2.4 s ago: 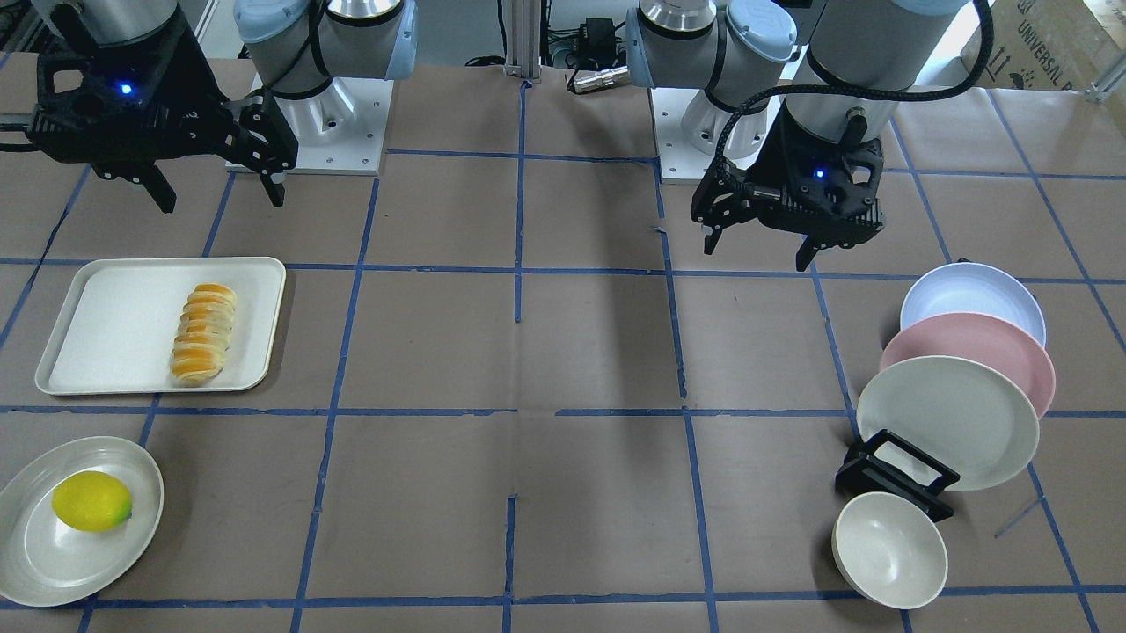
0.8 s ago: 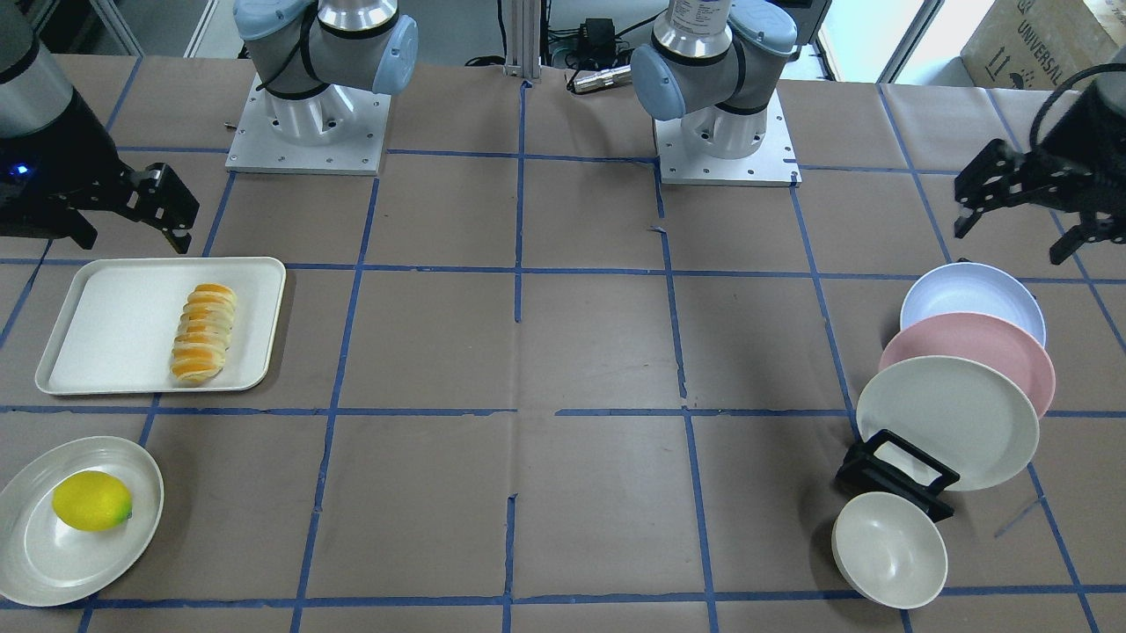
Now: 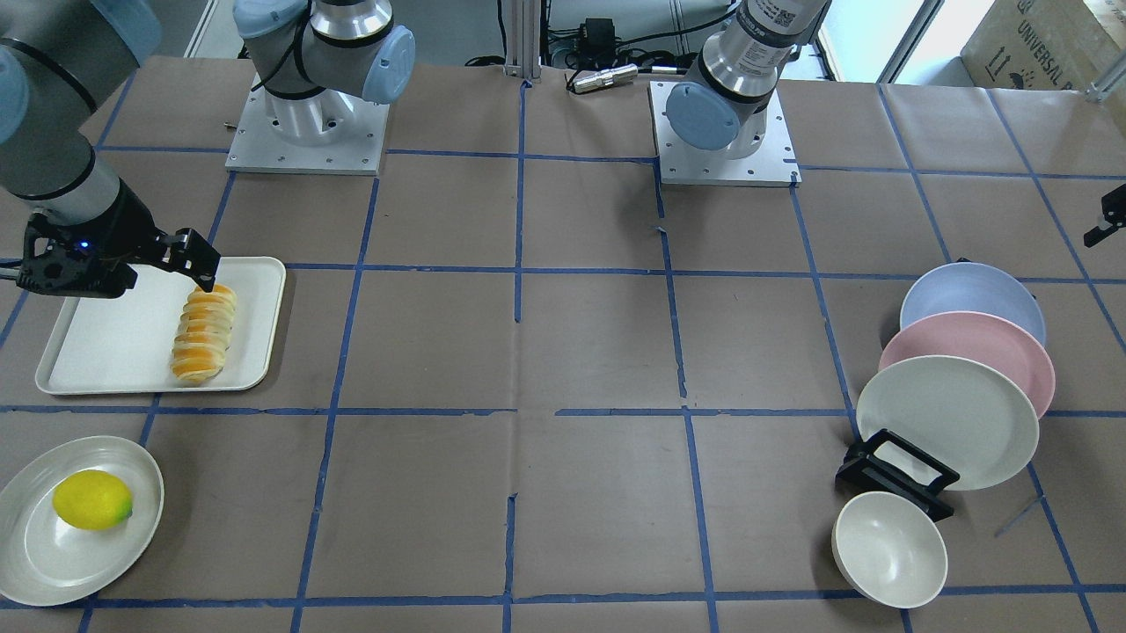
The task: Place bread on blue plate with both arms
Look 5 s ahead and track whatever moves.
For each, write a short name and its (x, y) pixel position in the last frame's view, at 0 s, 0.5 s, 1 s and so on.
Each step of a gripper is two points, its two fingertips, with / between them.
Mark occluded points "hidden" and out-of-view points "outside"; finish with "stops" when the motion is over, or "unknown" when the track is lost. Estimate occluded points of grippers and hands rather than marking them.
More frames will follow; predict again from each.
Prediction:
striped bread loaf: (204, 332) (204, 332) (204, 332) (204, 332) (204, 332) (204, 332) (204, 332) (204, 332) (204, 332) (194, 321) (162, 285)
blue plate: (973, 320) (973, 320) (973, 320) (973, 320) (994, 266) (1016, 207) (981, 189) (861, 231) (741, 272) (644, 309) (596, 333)
robot's left gripper: outside/(1088, 243) (1097, 335)/(1050, 301) (1048, 358)/(1011, 325) (1034, 365)/(1003, 336) (1034, 356)/(1030, 353) (1087, 291)/(1085, 289) (1092, 190)/(1089, 188) (962, 251)/(959, 250) (791, 321)/(787, 320) (701, 334)/(698, 333) (622, 350)/(619, 350)
robot's right gripper: (209, 287)/(137, 283) (236, 295)/(167, 297) (237, 304)/(170, 313) (217, 320)/(151, 329) (210, 334)/(145, 339) (213, 336)/(151, 336) (223, 334)/(161, 334) (234, 332)/(174, 333) (228, 337)/(186, 338) (212, 339)/(203, 340) (186, 339)/(178, 339)

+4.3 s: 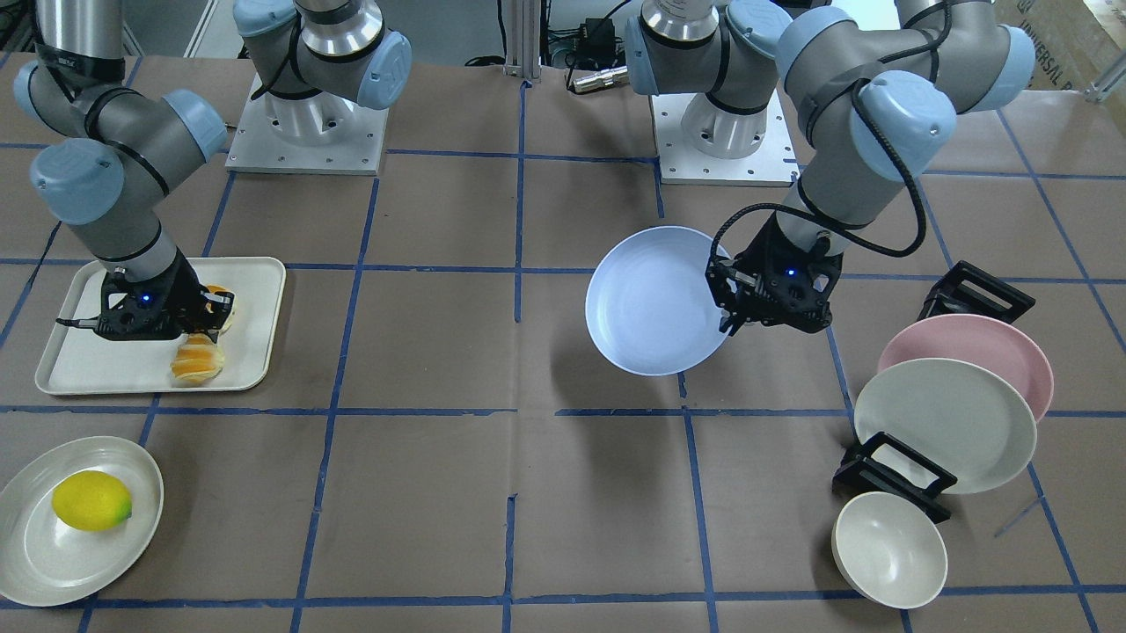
striped bread loaf: (204, 332) (172, 296) (140, 260) (108, 224) (199, 254) (300, 290) (395, 336) (442, 352) (481, 359) (508, 365) (507, 369)
blue plate: (660, 301) (612, 325) (564, 350) (516, 374) stops
robot's left gripper: (727, 330)/(724, 329) (646, 343)/(643, 342) (580, 368)/(577, 367) (591, 373)/(568, 367) (703, 358)/(639, 338) (824, 326)/(755, 309) (883, 270)/(802, 254) (862, 235)/(781, 226) (841, 233)/(761, 227) stops
robot's right gripper: (215, 340)/(202, 340) (199, 339)/(191, 339) (160, 323)/(151, 323) (119, 234)/(108, 234) (143, 202)/(131, 202) (283, 267)/(270, 268) (401, 331)/(389, 332) (462, 356)/(451, 359) (498, 360)/(488, 363) (512, 364)/(502, 367) (519, 370)/(489, 380)

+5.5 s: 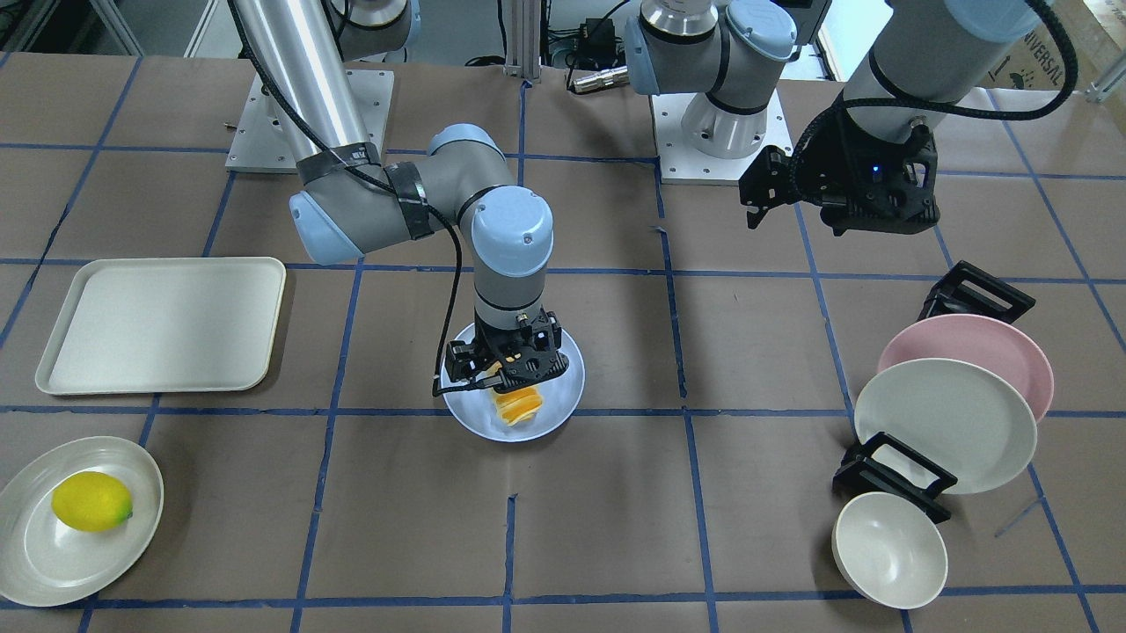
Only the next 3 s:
robot's left gripper: (831, 230)/(753, 224) (831, 230)/(753, 224) (825, 229)/(747, 226) (800, 232)/(722, 230) (791, 228)/(712, 225) stops
robot's right gripper: (531, 364)/(472, 382) (484, 337)/(412, 355) (332, 284)/(238, 309) (184, 226)/(76, 231) (205, 173)/(102, 173) (275, 168)/(177, 177) (270, 186)/(172, 193)

